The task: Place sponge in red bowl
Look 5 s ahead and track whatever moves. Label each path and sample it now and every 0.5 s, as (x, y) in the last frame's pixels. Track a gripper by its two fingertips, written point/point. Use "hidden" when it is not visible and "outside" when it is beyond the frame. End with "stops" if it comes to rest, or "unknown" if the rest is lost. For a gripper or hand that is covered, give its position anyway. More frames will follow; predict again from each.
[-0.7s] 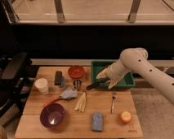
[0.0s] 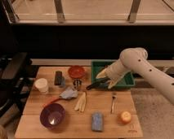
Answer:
robot's right gripper: (110, 88)/(97, 78) (110, 88)/(98, 78) (110, 88)/(98, 78) (110, 88)/(98, 78) (110, 93)/(96, 85) (111, 106)/(96, 100) (111, 107)/(96, 101) (109, 111)/(94, 105) (108, 118)/(93, 112) (106, 124)/(92, 117) (100, 123)/(95, 120)

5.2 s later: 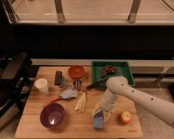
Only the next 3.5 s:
blue sponge: (98, 120) (100, 104) (96, 85) (93, 72) (89, 69) (83, 67) (79, 68) (76, 69)
robot's right gripper: (101, 120)/(96, 117) (106, 107)/(101, 104) (105, 87)/(100, 84) (99, 73)/(95, 70) (99, 73)/(94, 70) (90, 70)/(86, 67) (87, 71)/(78, 66) (87, 72)/(73, 66)

